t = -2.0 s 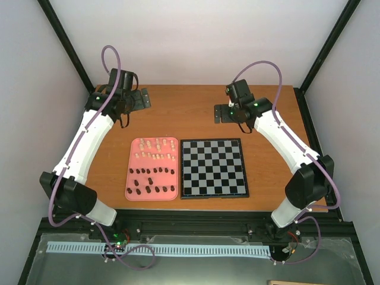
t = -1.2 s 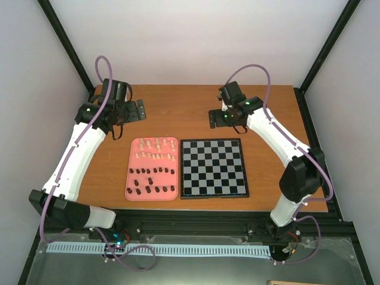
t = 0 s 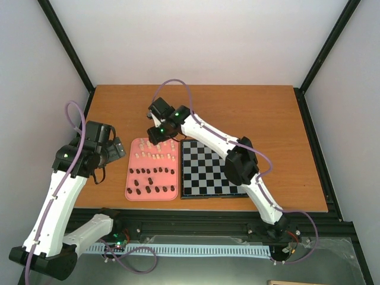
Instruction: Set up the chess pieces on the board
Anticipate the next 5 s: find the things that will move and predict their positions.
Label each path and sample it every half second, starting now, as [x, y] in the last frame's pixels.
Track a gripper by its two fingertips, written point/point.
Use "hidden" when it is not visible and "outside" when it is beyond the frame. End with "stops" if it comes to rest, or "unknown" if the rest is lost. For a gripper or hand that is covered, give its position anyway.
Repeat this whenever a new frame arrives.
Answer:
cream chess queen: [159, 148] [159, 148] hidden hidden hidden hidden hidden hidden hidden [207, 141] [207, 143]
robot's right gripper: [150, 141]/[162, 136] [151, 147]/[159, 144] [153, 150]/[161, 147] [153, 150]/[161, 146] [152, 150]/[161, 147] [154, 149]/[161, 146] [156, 148]/[158, 147] [158, 144]/[160, 143] [194, 132]/[196, 131] [205, 138]/[207, 137] [205, 142]/[208, 142]

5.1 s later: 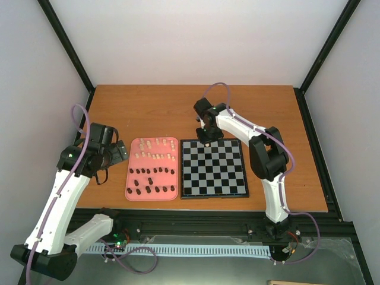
robot's left gripper: [98, 161]/[122, 151] [98, 161]/[123, 151] [99, 161]/[124, 152] [99, 162]/[124, 152] [100, 161]/[124, 151] [99, 161]/[124, 151] [99, 161]/[124, 151] [99, 162]/[123, 152] [99, 162]/[123, 153] [102, 162]/[126, 152] [116, 153]/[134, 147]
robot's right gripper: [205, 142]/[207, 142] [205, 141]/[207, 140] [204, 145]/[210, 144] [201, 141]/[212, 138] [198, 137]/[210, 134] [201, 141]/[213, 138] [203, 143]/[216, 139] [206, 144]/[218, 140] [202, 146]/[214, 142] [182, 123]/[195, 119] [170, 127]/[181, 124]

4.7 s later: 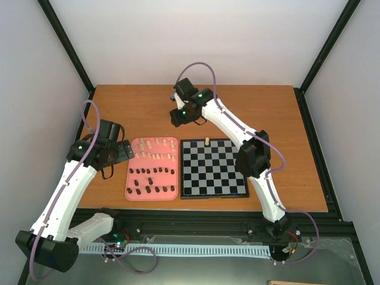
cream chess king: [148, 144] [148, 144] [148, 144] [148, 144] [148, 144] [148, 144] [148, 144] [148, 140] [158, 132] [186, 128] [211, 127]
robot's left gripper: [105, 160]/[128, 151] [129, 147]/[143, 144] [144, 137]/[155, 136] [145, 140]/[156, 139] [146, 142]/[155, 141] [147, 141]/[153, 141] [148, 141]/[151, 141] [147, 140]/[150, 139] [153, 127]/[156, 127] [186, 123]/[189, 123] [212, 122]/[215, 122]
robot's right gripper: [172, 123]/[184, 120] [182, 122]/[194, 119] [204, 119]/[216, 117] [209, 122]/[221, 120] [209, 122]/[221, 121] [210, 123]/[222, 121] [211, 124]/[223, 123] [211, 124]/[223, 122] [213, 123]/[226, 121] [233, 115]/[246, 116] [242, 123]/[255, 124]

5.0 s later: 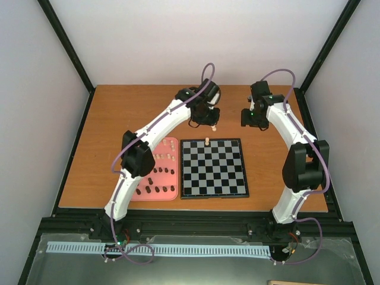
cream chess king: [213, 127] [215, 133] [215, 138] stops
robot's left gripper: [213, 123]/[216, 124] [216, 132]/[219, 132] [216, 134]/[219, 135] [214, 136]/[217, 137] [213, 139]/[215, 139] [213, 139]/[216, 139] [215, 137]/[217, 138] [215, 137]/[217, 138] [213, 137]/[219, 139] [209, 135]/[222, 139] [196, 113]/[216, 119]
robot's right gripper: [243, 123]/[256, 124] [244, 127]/[257, 128] [244, 129]/[256, 130] [243, 130]/[256, 131] [243, 131]/[256, 132] [243, 131]/[256, 132] [243, 131]/[256, 132] [243, 131]/[255, 132] stops

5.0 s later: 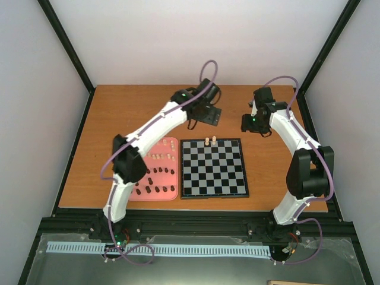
cream chess bishop: hidden [142, 141] [142, 141] [142, 141] [142, 141] [142, 141] [143, 138] [147, 130] hidden [193, 135] [199, 141]
robot's left gripper: [195, 113]/[215, 118] [147, 117]/[169, 117] [132, 126]/[151, 123] [143, 133]/[154, 131] [137, 136]/[148, 134] [138, 139]/[146, 137] [140, 141]/[146, 139] [142, 138]/[144, 138] [164, 121]/[166, 121] [193, 135]/[195, 136] [200, 140]/[202, 140]
robot's right gripper: [242, 128]/[254, 130] [237, 124]/[249, 125] [210, 110]/[222, 109] [198, 119]/[209, 117] [201, 124]/[213, 122] [202, 126]/[214, 124] [202, 125]/[214, 123] [202, 125]/[215, 123] [210, 120]/[222, 119] [227, 123]/[240, 123] [232, 125]/[245, 125]

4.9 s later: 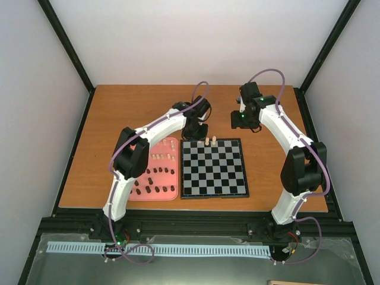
robot's left gripper: [200, 140]/[202, 140] [200, 142]/[202, 143] [199, 142]/[203, 143] [198, 142]/[204, 143] [194, 137]/[204, 138] [164, 120]/[173, 120] [153, 137]/[161, 135] [153, 140]/[160, 138] [156, 141]/[159, 140] [156, 138]/[159, 137] [201, 109]/[203, 109]
robot's right gripper: [232, 125]/[245, 125] [234, 124]/[247, 125] [234, 124]/[246, 125] [234, 125]/[246, 125] [233, 125]/[245, 125] [232, 125]/[245, 125] [231, 125]/[244, 126] [231, 125]/[244, 126] [231, 126]/[244, 127] [228, 122]/[249, 123] [238, 118]/[259, 122]

